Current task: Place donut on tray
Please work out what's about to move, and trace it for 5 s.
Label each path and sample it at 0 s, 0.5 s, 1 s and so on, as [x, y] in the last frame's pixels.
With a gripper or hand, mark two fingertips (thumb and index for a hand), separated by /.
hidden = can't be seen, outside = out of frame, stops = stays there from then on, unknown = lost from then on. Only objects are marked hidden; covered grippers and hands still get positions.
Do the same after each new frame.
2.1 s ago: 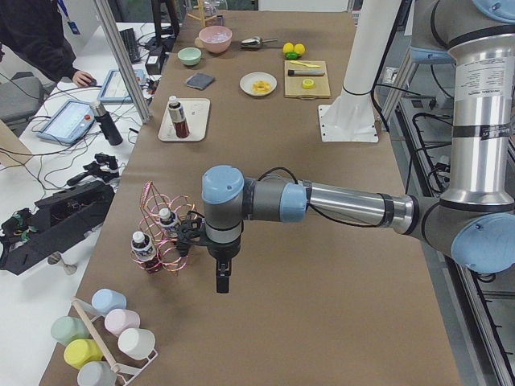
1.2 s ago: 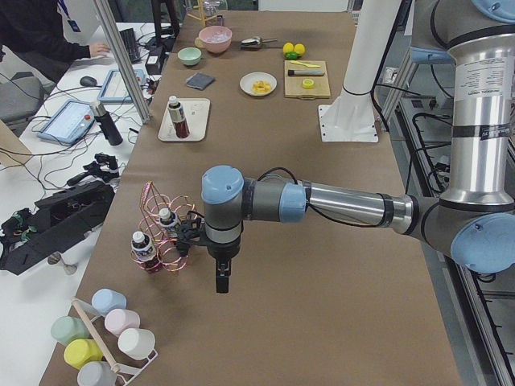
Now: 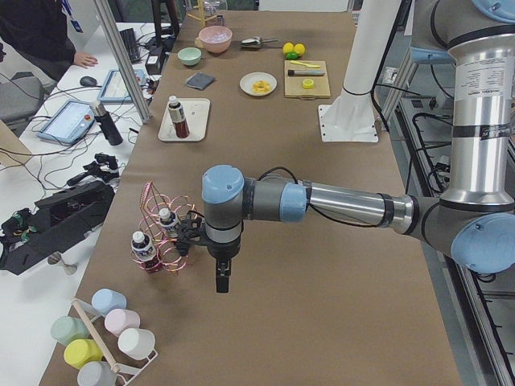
right gripper: outside outside outside outside outside outside [253, 34]/[254, 31] [254, 43]/[255, 40] [255, 58]/[257, 55] [257, 73]/[258, 69] [257, 74]/[258, 71]
hand on the left: [91, 59]/[98, 62] [91, 57]/[98, 61] [90, 55]/[98, 60] [89, 53]/[96, 58] [87, 51]/[94, 56] [79, 55]/[86, 61] [66, 65]/[72, 71] [59, 69]/[65, 76] [57, 71]/[63, 77] [56, 73]/[61, 79] [55, 74]/[60, 80]

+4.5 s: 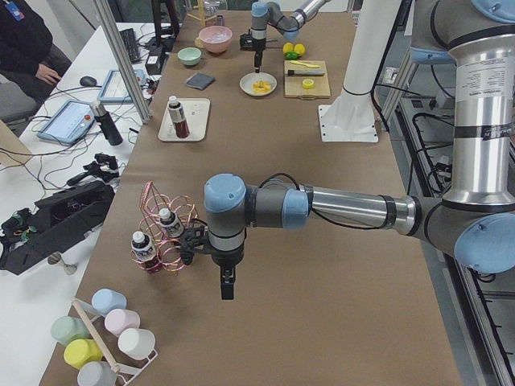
white plate with donut: [258, 84] [258, 84] [258, 84] [258, 84] [256, 83] [252, 80] [243, 77] [229, 78] [211, 88] [192, 97] [186, 102]
left gripper: [227, 298]/[228, 294] [226, 298]/[227, 294] [226, 297]/[226, 293] [225, 297]/[225, 293] [224, 295]/[224, 291] [222, 295]/[223, 290] [222, 294]/[223, 290] [222, 293]/[222, 289] [220, 291]/[221, 287] stops
right gripper: [257, 73]/[258, 70] [257, 74]/[258, 71] [257, 75]/[258, 73] [257, 76]/[258, 74] [257, 75]/[259, 73] [255, 71]/[256, 69] [247, 68]/[248, 66] [234, 69]/[235, 68] [217, 77]/[218, 76] [200, 86]/[201, 85] [193, 89]/[197, 88]
hand on the left: [56, 73]/[61, 79] [55, 74]/[60, 80] [54, 75]/[59, 81] [54, 77]/[58, 82] [53, 79]/[56, 84] [51, 79]/[51, 86] [45, 82]/[46, 90] stops

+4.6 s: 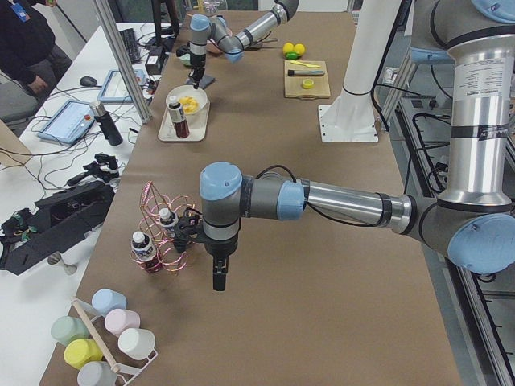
left gripper: [219, 289]/[220, 285] [219, 289]/[220, 285] [219, 289]/[220, 285] [219, 290]/[220, 286] [222, 292]/[222, 288] [225, 294]/[225, 290] [227, 297]/[227, 293] [230, 301]/[231, 297] stops
right gripper: [195, 88]/[196, 88] [193, 90]/[197, 88] [191, 91]/[197, 88] [190, 91]/[198, 87] [205, 72]/[212, 67] [221, 53]/[226, 48] [235, 35]/[240, 30] [247, 21]/[249, 19] outside outside outside
hand on the left: [43, 83]/[43, 90] [43, 83]/[43, 90] [42, 82]/[43, 90] [42, 82]/[43, 89] outside outside outside [44, 45]/[51, 49] [40, 36]/[46, 40] [34, 24]/[40, 29] [31, 16]/[36, 21]
hand on the right: [53, 1]/[56, 4] outside outside outside outside outside [64, 2]/[68, 6] outside outside outside [37, 13]/[34, 18]

